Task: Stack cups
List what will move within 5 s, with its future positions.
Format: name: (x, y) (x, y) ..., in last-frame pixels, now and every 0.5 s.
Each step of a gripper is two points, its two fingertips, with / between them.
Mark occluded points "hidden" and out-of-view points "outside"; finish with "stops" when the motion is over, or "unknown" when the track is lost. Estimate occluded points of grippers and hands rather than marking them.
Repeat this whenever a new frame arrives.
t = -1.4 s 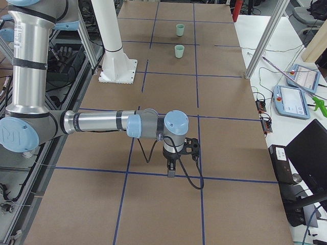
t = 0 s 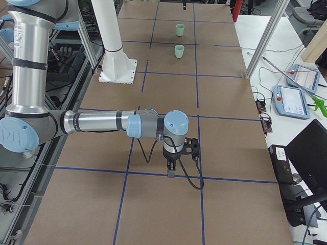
pale green cup: (180, 30) (180, 30) (180, 30) (180, 30) (182, 30) (184, 30) (189, 32) (190, 35) (186, 37) (182, 40) (181, 42)
right gripper: (184, 10)/(184, 9) (184, 16)/(184, 14) (183, 22)/(183, 20) (182, 27)/(182, 25) (182, 26)/(182, 25) (184, 26)/(184, 25) (189, 27)/(189, 26) (190, 30)/(190, 29) (185, 33)/(186, 32) (181, 35)/(182, 35) (181, 37)/(181, 36)

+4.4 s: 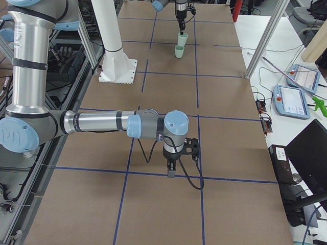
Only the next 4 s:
pale green cup: (182, 39) (181, 41) (180, 44) (180, 46) stops

